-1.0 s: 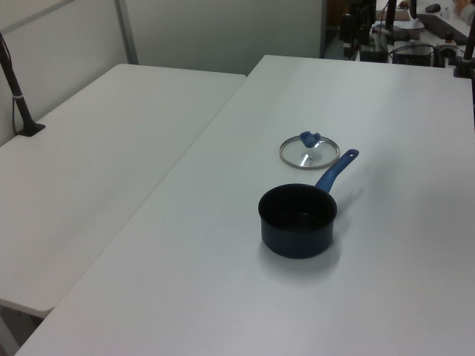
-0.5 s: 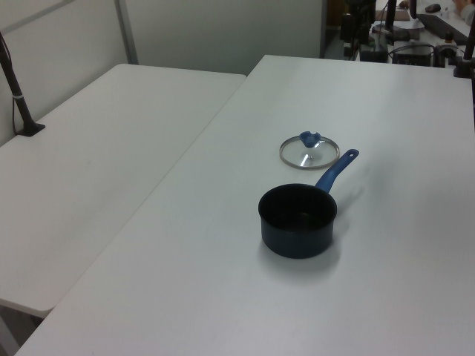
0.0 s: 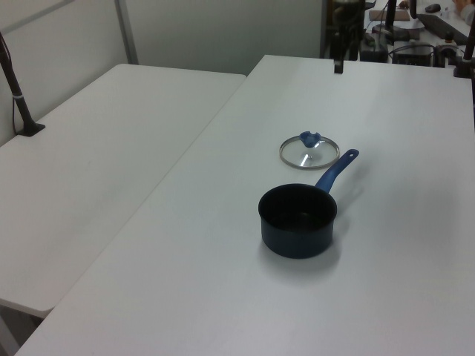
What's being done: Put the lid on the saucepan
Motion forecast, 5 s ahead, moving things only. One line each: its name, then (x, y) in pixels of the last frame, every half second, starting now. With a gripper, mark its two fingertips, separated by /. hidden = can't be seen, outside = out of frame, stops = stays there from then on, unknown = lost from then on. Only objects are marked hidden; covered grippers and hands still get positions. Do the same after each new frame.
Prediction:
glass lid with blue knob: (310, 151) (310, 151) (310, 151) (310, 151) (310, 151) (310, 151) (309, 140) (308, 119) (299, 128) (291, 154) (292, 179)
gripper: (353, 62)/(339, 74) (327, 109)/(315, 124) (313, 126)/(302, 141) (311, 129)/(302, 144) (312, 133)/(305, 147) (313, 140)/(308, 150) (312, 135)/(307, 145) (314, 99)/(308, 109) (302, 114)/(298, 125) (293, 139)/(290, 153) (293, 163)/(291, 178)

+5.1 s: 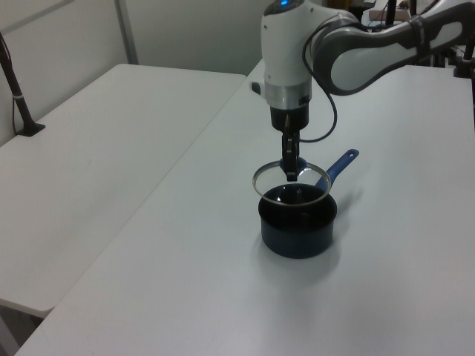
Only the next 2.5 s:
glass lid with blue knob: (292, 182) (295, 198) (298, 206) stops
gripper: (293, 166)/(292, 181) (296, 183)/(296, 199) (297, 187)/(298, 204) (299, 191)/(300, 209) (296, 178)/(294, 205) (294, 124)/(284, 145)

